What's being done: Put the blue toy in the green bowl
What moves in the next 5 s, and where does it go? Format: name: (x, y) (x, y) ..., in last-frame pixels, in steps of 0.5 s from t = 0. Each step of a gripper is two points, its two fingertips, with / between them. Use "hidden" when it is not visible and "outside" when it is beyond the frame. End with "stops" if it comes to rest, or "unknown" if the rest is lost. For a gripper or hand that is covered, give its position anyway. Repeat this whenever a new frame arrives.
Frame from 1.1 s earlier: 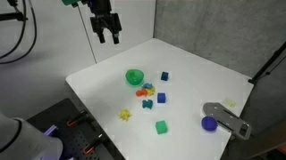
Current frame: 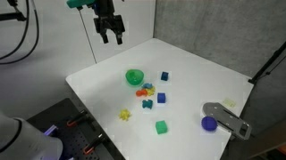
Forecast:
gripper: (120, 45)/(107, 44) (130, 47)/(118, 45) (142, 59)/(130, 55) (146, 71)/(137, 65) (152, 80)/(144, 73) (154, 86)/(147, 78) (153, 86)/(146, 78) (153, 86)/(147, 79) (154, 88)/(148, 82) (155, 90)/(148, 83) (153, 88)/(150, 85)

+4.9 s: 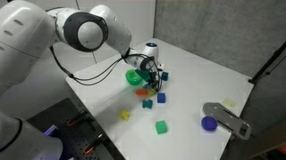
light blue toy: (148, 87) (148, 83) (147, 75) (146, 69) (140, 70) (138, 80) (137, 81) (137, 82) stops
gripper: (153, 88)/(150, 85) (153, 84)/(151, 82) (150, 76)/(149, 74) (151, 69)/(150, 68) (144, 68)/(143, 67) (141, 71)/(138, 69) (141, 69)/(134, 64) (139, 64)/(132, 59) (136, 60)/(128, 55) (133, 55)/(126, 50) (133, 53)/(124, 48)

